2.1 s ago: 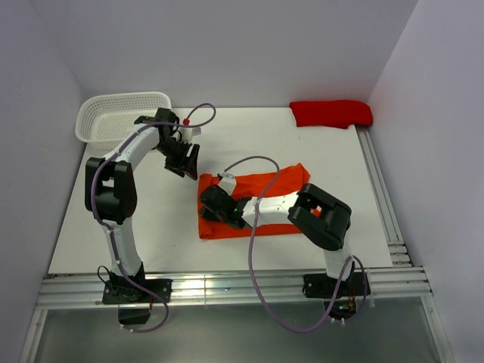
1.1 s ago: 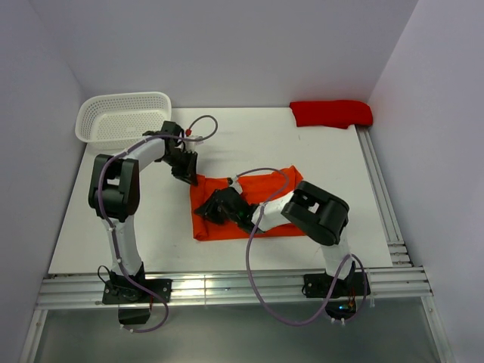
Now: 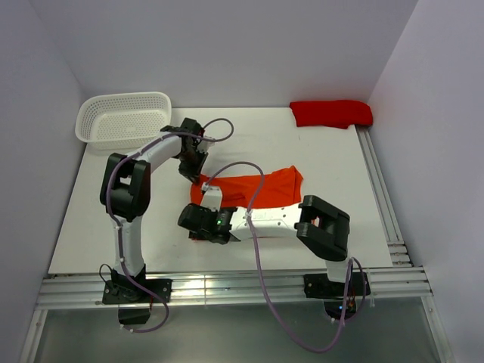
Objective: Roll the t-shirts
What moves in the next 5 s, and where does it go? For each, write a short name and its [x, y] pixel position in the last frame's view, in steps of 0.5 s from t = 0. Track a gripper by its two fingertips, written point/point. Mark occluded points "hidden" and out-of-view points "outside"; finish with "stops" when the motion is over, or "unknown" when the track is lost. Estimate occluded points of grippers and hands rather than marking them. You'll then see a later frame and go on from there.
robot's left gripper: [197, 184]/[197, 184] [197, 183]/[197, 183] [198, 182]/[198, 182] [197, 180]/[201, 182] [200, 169]/[213, 172] [190, 180]/[202, 182] [196, 187]/[206, 188] [205, 187]/[205, 187] stops
robot's right gripper: [193, 230]/[204, 230] [178, 206]/[189, 206] [189, 210]/[199, 209] [195, 216]/[204, 215] [200, 219]/[203, 220] [201, 217]/[203, 218] [199, 215]/[200, 216] [202, 215]/[207, 218] [203, 228]/[205, 228] [194, 220]/[202, 221] [188, 201]/[195, 201]

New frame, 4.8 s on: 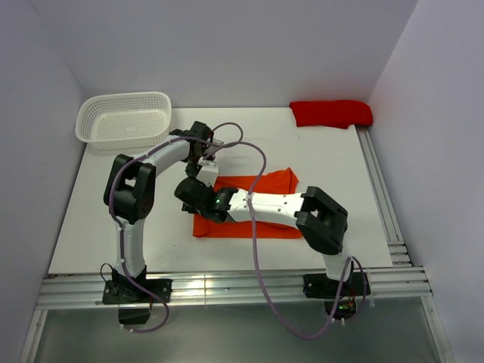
robot's left gripper: [202, 185]/[203, 185] [202, 184]/[204, 185] [199, 176]/[211, 181] [198, 169]/[211, 173] [189, 175]/[201, 177] [191, 181]/[202, 183] [190, 181]/[202, 183] [198, 185]/[208, 187] [207, 182]/[207, 182] stops
robot's right gripper: [186, 201]/[193, 202] [193, 203]/[201, 203] [198, 206]/[207, 206] [204, 208]/[209, 208] [206, 210]/[209, 210] [196, 209]/[198, 210] [204, 210]/[206, 211] [208, 211]/[209, 212] [206, 207]/[209, 209] [197, 206]/[207, 208] [189, 201]/[199, 202]

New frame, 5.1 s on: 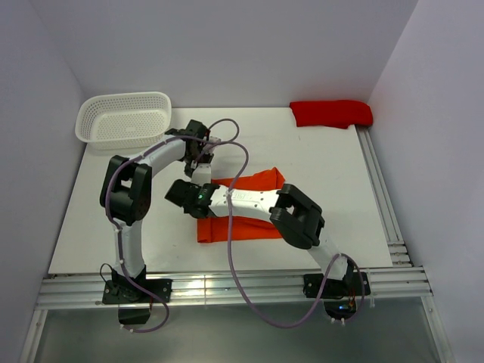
orange t-shirt: [244, 208] [246, 207] [247, 207] [245, 210] [232, 210] [230, 210] [229, 210] [230, 210] stops
robot's left gripper: [204, 184]/[204, 184] [201, 178]/[210, 181] [203, 164]/[215, 168] [191, 165]/[203, 167] [191, 181]/[202, 183] [192, 180]/[203, 182] [191, 181]/[201, 183] [191, 180]/[201, 182] [191, 177]/[201, 179] stops
robot's right gripper: [193, 204]/[203, 205] [200, 209]/[210, 209] [205, 210]/[212, 210] [209, 212]/[213, 213] [199, 205]/[201, 207] [201, 204]/[204, 206] [175, 197]/[181, 198] [188, 206]/[196, 207] [186, 208]/[199, 208] [185, 210]/[200, 209] [196, 211]/[199, 211]

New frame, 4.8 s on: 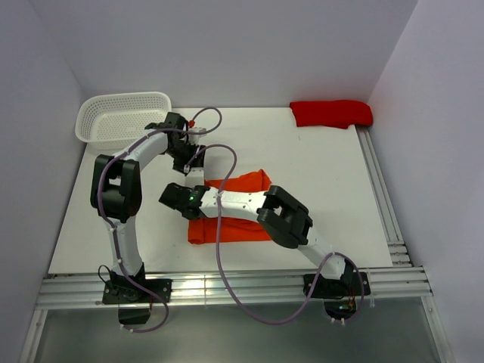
robot's left gripper: [192, 176]/[204, 178] [191, 171]/[202, 173] [195, 192]/[205, 193] [203, 189]/[204, 189] [203, 189]/[204, 189] [202, 189]/[203, 189] [202, 188]/[202, 188] [199, 183]/[207, 185] [199, 183]/[209, 185] [198, 174]/[213, 176] [197, 191]/[209, 192]
robot's right gripper: [193, 211]/[197, 210] [201, 211]/[204, 212] [197, 206]/[199, 208] [194, 204]/[202, 208] [195, 217]/[207, 219] [188, 205]/[201, 206] [192, 208]/[203, 208] [199, 215]/[210, 215] [203, 216]/[206, 216] [207, 221]/[210, 222] [205, 222]/[206, 223]

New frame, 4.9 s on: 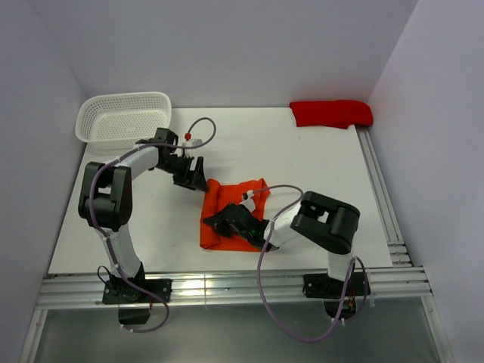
orange t-shirt: [235, 217] [235, 217] [237, 217] [237, 214] [234, 209] [232, 203] stops
robot's left gripper: [196, 188]/[208, 189] [206, 191]/[212, 192] [211, 190]/[212, 190] [209, 191]/[210, 191] [206, 185]/[207, 185] [204, 184]/[205, 184] [204, 182]/[205, 183] [204, 182]/[206, 183] [205, 182]/[206, 183] [205, 181]/[207, 182] [205, 173]/[216, 176]
robot's right gripper: [205, 222]/[206, 223] [205, 221]/[206, 222] [204, 219]/[214, 223] [219, 232]/[231, 237] [236, 239]/[248, 245] [247, 217]/[251, 220] [229, 236]/[241, 239] [212, 208]/[220, 209] [198, 192]/[206, 192] [205, 201]/[214, 201] [204, 204]/[217, 205]

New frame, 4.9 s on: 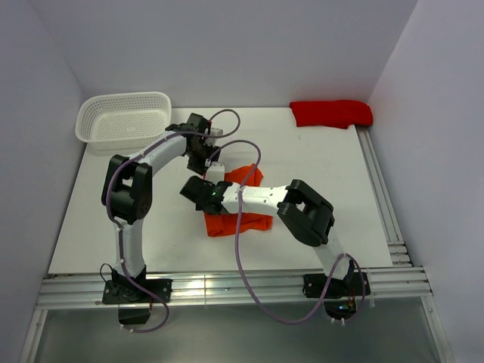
robot's left gripper: [204, 175]/[215, 178] [206, 175]/[215, 178] [206, 175]/[216, 178] [201, 167]/[213, 169] [201, 184]/[212, 185] [211, 185]/[213, 185] [211, 183]/[211, 184] [210, 184]/[210, 184] [210, 183]/[211, 184] [208, 178]/[220, 181] [206, 170]/[218, 172]
robot's right gripper: [204, 204]/[217, 204] [202, 205]/[217, 205] [207, 206]/[216, 205] [212, 206]/[216, 207] [209, 202]/[211, 204] [211, 202]/[217, 207] [208, 199]/[220, 203] [198, 198]/[212, 199] [206, 211]/[219, 211] [213, 216]/[217, 216] [219, 213]/[221, 215]

